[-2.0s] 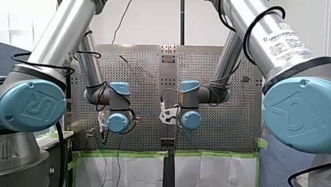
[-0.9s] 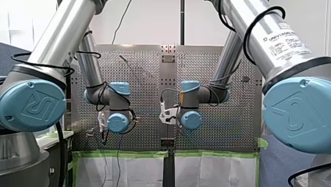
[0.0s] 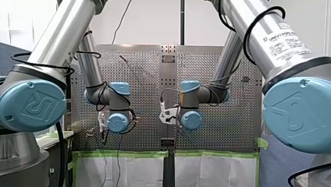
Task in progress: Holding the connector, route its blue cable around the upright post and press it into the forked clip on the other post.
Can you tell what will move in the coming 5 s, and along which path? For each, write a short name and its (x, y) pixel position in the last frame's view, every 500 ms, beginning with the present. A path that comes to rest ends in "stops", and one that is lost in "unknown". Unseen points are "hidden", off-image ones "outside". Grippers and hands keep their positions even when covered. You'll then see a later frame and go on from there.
blue cable with connector: (120, 145) (120, 145) (120, 145) (120, 145) (120, 145) (120, 145) (120, 146) (121, 147) (122, 141) (123, 134) (120, 127)
robot's left gripper: (130, 114) (130, 114) (130, 114) (130, 114) (130, 114) (130, 114) (133, 119) (132, 117) (130, 107) (127, 91) (122, 75)
robot's right gripper: (177, 110) (177, 110) (177, 110) (177, 110) (177, 110) (178, 110) (178, 114) (176, 118) (169, 100) (165, 77) (160, 64)

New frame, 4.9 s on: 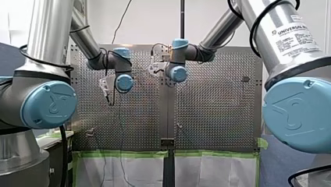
blue cable with connector: (122, 128) (114, 121) (111, 114) (110, 111) (107, 111) (106, 112) (107, 113) (109, 115) (113, 115) (118, 114) (122, 113)
robot's left gripper: (123, 78) (114, 60) (111, 44) (110, 39) (105, 46) (102, 52) (110, 59) (111, 67) (112, 69) (113, 77) (114, 80)
robot's right gripper: (162, 65) (156, 57) (155, 50) (154, 43) (152, 44) (152, 46) (152, 51) (152, 58) (153, 70) (157, 79) (161, 95)

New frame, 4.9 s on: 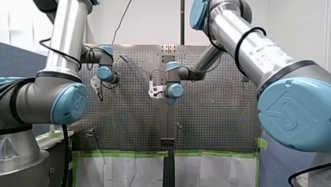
blue cable with connector: (122, 113) (124, 114) (129, 112) (133, 111) (135, 110) (136, 110) (137, 111) stops
robot's right gripper: (161, 91) (160, 103) (162, 124) (169, 139) (177, 155) (184, 158) (187, 147) (195, 138) (206, 135) (213, 134) (207, 134)

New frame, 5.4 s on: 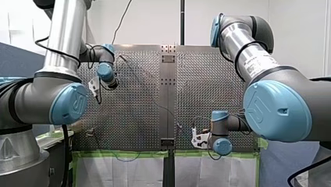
robot's left gripper: (113, 85) (106, 86) (105, 68) (103, 46) (110, 34) (117, 39) (122, 46) (115, 45) (109, 45) stops

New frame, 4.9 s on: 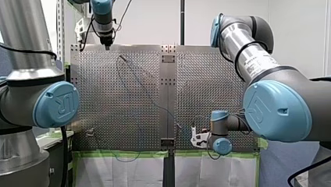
robot's left gripper: (107, 45) (117, 51) (129, 53) (137, 56) (134, 52) (130, 52) (130, 57) (130, 59) (132, 66) stops

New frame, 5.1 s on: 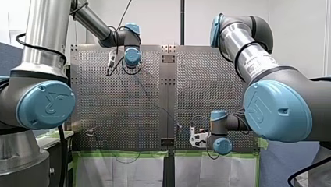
robot's left gripper: (132, 64) (131, 61) (132, 58) (132, 53) (131, 49) (132, 43) (133, 48) (133, 56) (135, 69) (137, 89) (140, 104)

